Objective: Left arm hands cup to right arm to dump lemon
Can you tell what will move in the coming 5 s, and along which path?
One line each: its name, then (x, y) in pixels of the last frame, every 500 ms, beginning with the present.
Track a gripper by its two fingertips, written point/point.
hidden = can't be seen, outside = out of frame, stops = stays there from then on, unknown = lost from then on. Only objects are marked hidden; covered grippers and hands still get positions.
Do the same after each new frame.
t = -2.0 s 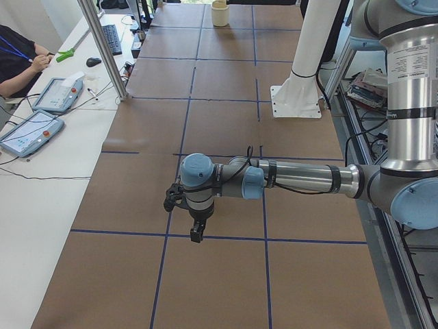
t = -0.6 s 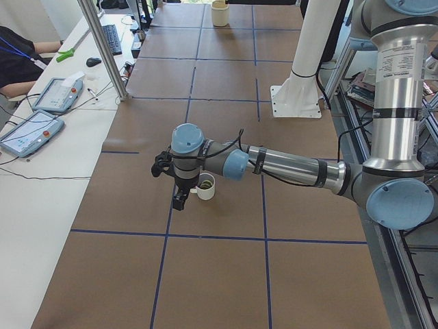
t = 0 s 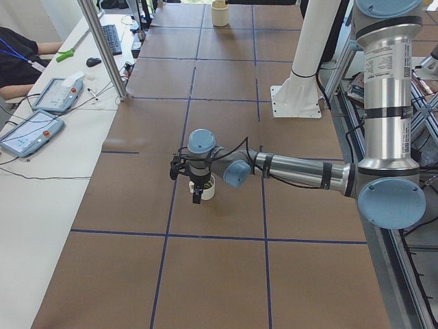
white cup with handle: (205, 186) (205, 186) (205, 186) (203, 183) (193, 163) (187, 140) (186, 115) (187, 101) (189, 92) (192, 85) (197, 80)
robot's left gripper: (197, 202)/(201, 183) (203, 201)/(205, 182) (203, 197)/(204, 184) (203, 191)/(203, 190) (195, 176)/(195, 176) (184, 140)/(184, 139) (189, 110)/(188, 110) (192, 96)/(192, 95) (194, 90)/(193, 90) (196, 85)/(196, 85) (204, 79)/(203, 78)
robot's right gripper: (228, 6)/(228, 0) (228, 6)/(228, 0) (229, 6)/(228, 0) (229, 6)/(228, 0) (226, 6)/(225, 0) (216, 10)/(212, 4) (205, 25)/(197, 20) (202, 44)/(191, 40) (207, 64)/(195, 59) (212, 74)/(200, 67) (213, 75)/(202, 68)

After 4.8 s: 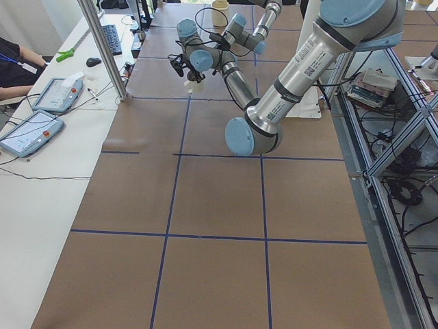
white cup with handle: (195, 82) (202, 75) (204, 73) (205, 71) (205, 70) (205, 70) (204, 67) (199, 59) (195, 51) (201, 38) (211, 23)
robot's left gripper: (201, 81)/(201, 80) (207, 75)/(206, 74) (209, 72)/(209, 72) (210, 71)/(210, 71) (210, 70)/(210, 70) (210, 70)/(208, 68) (207, 73)/(199, 62) (203, 108)/(198, 93) (195, 135)/(198, 121) (192, 143)/(196, 129) (193, 139)/(196, 125)
robot's right gripper: (213, 75)/(201, 68) (213, 75)/(202, 68) (213, 75)/(201, 68) (213, 75)/(201, 68) (213, 76)/(202, 68) (211, 75)/(201, 69) (211, 75)/(201, 69) (207, 73)/(198, 66) (200, 63)/(193, 56) (204, 41)/(199, 34) (217, 26)/(212, 20)

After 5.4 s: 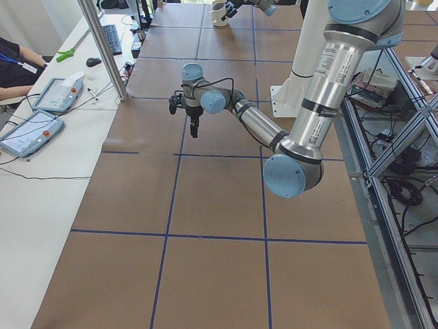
robot's right gripper: (223, 20)/(219, 16) (227, 13)/(224, 12) (223, 6)/(223, 10) outside/(221, 8) outside/(219, 3) outside outside outside outside outside outside

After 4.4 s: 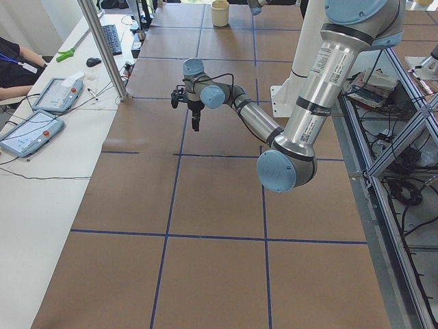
white cup with handle: hidden hidden hidden hidden hidden (195, 29) (191, 45) hidden (201, 78) stops
robot's left gripper: (197, 131)/(198, 117) (197, 132)/(198, 118) (197, 132)/(199, 118) (197, 132)/(199, 118) (197, 131)/(199, 117) (197, 127)/(199, 113) (200, 119)/(199, 104) (203, 103)/(200, 89) (202, 87)/(198, 73) (203, 83)/(198, 70) (207, 84)/(202, 73)
robot's right gripper: outside outside outside outside/(205, 0) (204, 18)/(200, 16) (197, 41)/(191, 35) (200, 66)/(194, 59) (201, 81)/(195, 72) (205, 86)/(199, 77) stops

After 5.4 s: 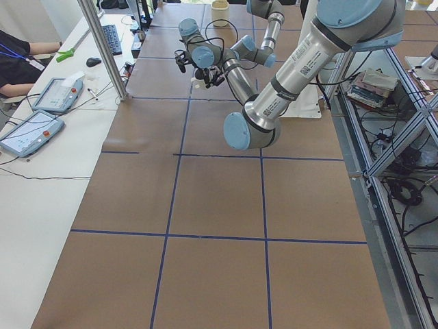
white cup with handle: (201, 80) (201, 80) (201, 80) (201, 80) (201, 80) (201, 80) (200, 82) (192, 93) (182, 108) (172, 123) (180, 144)
robot's left gripper: (207, 84)/(203, 75) (207, 85)/(203, 77) (207, 84)/(204, 79) (207, 84)/(204, 79) (206, 82)/(205, 82) (205, 82)/(205, 82) (205, 85)/(205, 84) (197, 87)/(197, 87) (182, 103)/(181, 103) (171, 126)/(171, 125) (182, 157)/(182, 156)
robot's right gripper: (206, 87)/(200, 78) (206, 87)/(200, 78) (206, 87)/(200, 78) (206, 87)/(200, 78) (207, 87)/(200, 78) (208, 88)/(201, 78) (208, 88)/(201, 78) (209, 88)/(202, 78) (208, 86)/(201, 77) (196, 79)/(189, 70) (188, 56)/(184, 49)

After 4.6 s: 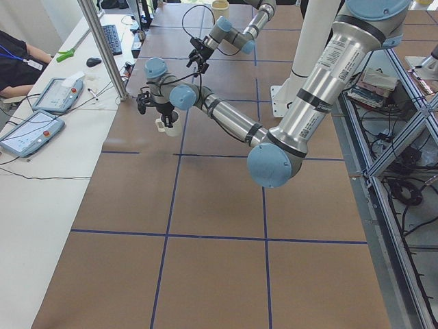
white cup with handle: (171, 124) (181, 146) (191, 169) (198, 181) (202, 182) (208, 182) (208, 182) hidden hidden hidden (208, 182)
robot's left gripper: (171, 127)/(171, 127) (183, 160)/(183, 159) (194, 178)/(194, 178) (198, 185)/(198, 185) (205, 185)/(205, 184) (208, 185)/(208, 184) (207, 192)/(209, 180) (198, 215)/(205, 195) (206, 233)/(211, 208) (211, 239)/(216, 213) (216, 243)/(220, 218)
robot's right gripper: (195, 77)/(188, 68) (188, 54)/(184, 47) (187, 39)/(184, 32) (190, 25)/(186, 18) (196, 17)/(193, 12) (202, 15)/(199, 9) (207, 11)/(203, 5) outside outside stops

